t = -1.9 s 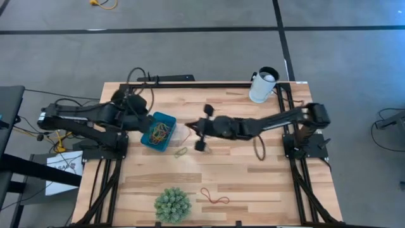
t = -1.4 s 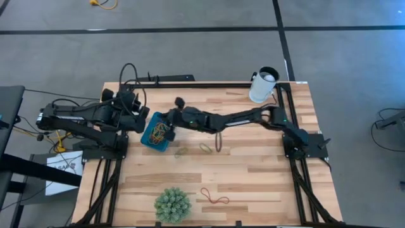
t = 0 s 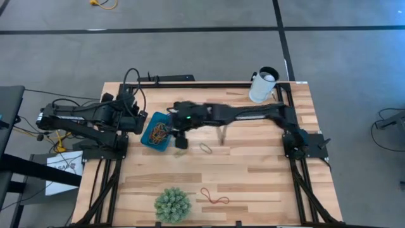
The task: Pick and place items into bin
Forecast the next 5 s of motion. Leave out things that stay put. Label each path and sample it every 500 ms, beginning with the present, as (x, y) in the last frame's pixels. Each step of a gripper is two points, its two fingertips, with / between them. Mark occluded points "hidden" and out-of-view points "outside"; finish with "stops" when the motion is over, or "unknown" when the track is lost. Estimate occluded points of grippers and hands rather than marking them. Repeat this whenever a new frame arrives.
robot's left gripper: (130, 98)/(136, 101) (177, 137)/(179, 143) (205, 182)/(203, 188) (214, 181)/(211, 187) (219, 192)/(216, 197) (217, 199)/(215, 204) (218, 197)/(216, 203) (218, 199)/(217, 205) (216, 199)/(215, 205) (215, 199)/(214, 204) (210, 199)/(211, 205)
robot's right gripper: (164, 133)/(164, 127) (207, 140)/(205, 132) (216, 147)/(214, 141) (214, 142)/(213, 136) (213, 137)/(212, 130) (214, 137)/(213, 131) (213, 137)/(212, 131) (213, 137)/(212, 131) (214, 138)/(213, 132) (225, 150)/(224, 144) (225, 152)/(223, 145)

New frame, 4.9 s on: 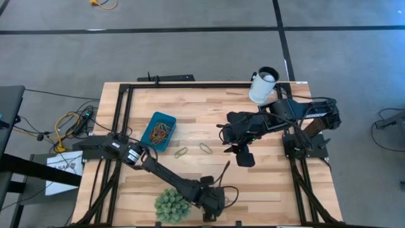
red rubber band: (214, 197) (214, 197) (213, 197) (213, 198) hidden hidden (162, 131) stops
robot's left gripper: (211, 198)/(212, 204) (205, 199)/(206, 205) (209, 201)/(209, 202) (205, 188)/(205, 188) (186, 150)/(186, 150) (158, 132)/(158, 132) (154, 134)/(154, 134) (157, 133)/(159, 136) (159, 136)/(162, 141) (160, 135)/(162, 141) (155, 135)/(157, 141)
robot's right gripper: (225, 152)/(223, 145) (224, 152)/(223, 145) (224, 152)/(223, 145) (226, 152)/(224, 145) (231, 158)/(229, 152) (237, 168)/(235, 161) (226, 159)/(225, 152) (215, 146)/(214, 140) (213, 141)/(212, 134) (206, 141)/(204, 135) (194, 152)/(192, 147)

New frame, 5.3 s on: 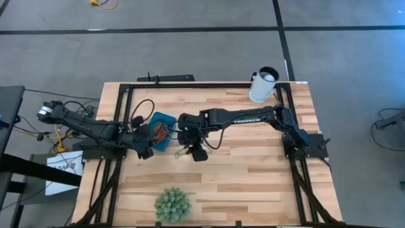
teal plastic bin: (159, 131) (159, 131) (159, 131) (159, 131) (159, 131) (159, 131) (159, 131) (159, 131) (157, 127) (154, 124) (154, 124)
robot's left gripper: (156, 133)/(157, 139) (155, 138)/(157, 144) (158, 144)/(160, 150) (159, 154)/(160, 160) (162, 163)/(162, 169) (165, 159)/(165, 166) (176, 155)/(177, 161) (178, 147)/(180, 152) stops
robot's right gripper: (187, 154)/(185, 149) (182, 161)/(180, 156) (181, 163)/(179, 158) (180, 163)/(178, 157) (180, 164)/(178, 159) (186, 171)/(184, 166) (199, 155)/(198, 150) (205, 145)/(205, 141) (206, 145)/(206, 141) (207, 146)/(207, 141) (212, 147)/(212, 142)

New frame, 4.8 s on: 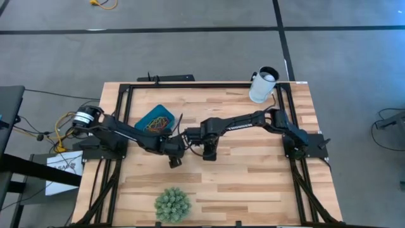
green rubber band: (181, 152) hidden hidden hidden (158, 127) stops
robot's left gripper: (178, 145)/(179, 151) (178, 148)/(179, 153) (176, 150)/(176, 150) (155, 123)/(155, 123) (146, 126)/(146, 126) (148, 129)/(148, 129) (150, 132)/(150, 132) (150, 127)/(151, 128) (153, 121)/(156, 124) (155, 109)/(158, 112) (154, 108)/(157, 111)
robot's right gripper: (210, 148)/(210, 143) (224, 137)/(224, 133) (224, 138)/(224, 133) (218, 139)/(219, 134) (214, 142)/(215, 137) (214, 144)/(214, 139) (213, 144)/(214, 139) (211, 147)/(212, 141) (211, 147)/(212, 141) (206, 148)/(207, 144) (207, 146)/(208, 142)

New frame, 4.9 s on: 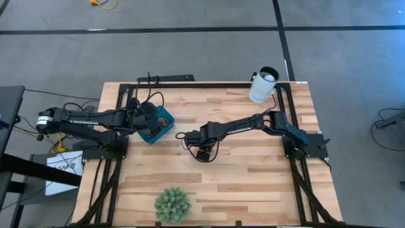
green rubber band: hidden hidden hidden (159, 125) (150, 127) (151, 128) (153, 128) (156, 129) stops
robot's left gripper: (154, 108)/(157, 111) (154, 107)/(157, 111) (147, 94)/(152, 97) (127, 80)/(132, 82) (122, 78)/(127, 80) (122, 79)/(127, 81) (124, 80)/(129, 82) (124, 80)/(129, 83) (116, 86)/(121, 89) (111, 93)/(115, 95) (130, 121)/(129, 127)
robot's right gripper: (205, 145)/(206, 141) (207, 146)/(208, 142) (200, 141)/(200, 141) (159, 123)/(159, 123) (150, 125)/(150, 125) (153, 122)/(153, 122) (157, 126)/(157, 125) (155, 131)/(156, 126) (176, 112)/(176, 106) (219, 105)/(220, 99) (228, 123)/(229, 117)

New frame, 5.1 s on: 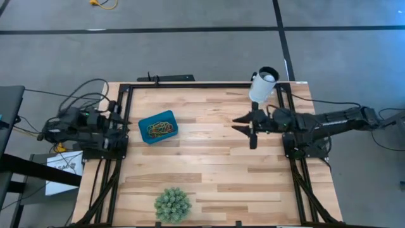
robot's left gripper: (132, 123)/(131, 129) (149, 132)/(148, 137) (152, 136)/(150, 141) (152, 138)/(151, 143) (153, 138)/(151, 144) (158, 140)/(157, 145) stops
robot's right gripper: (231, 125)/(232, 120) (241, 128)/(241, 123) (249, 129)/(249, 125) (253, 128)/(253, 123) stops

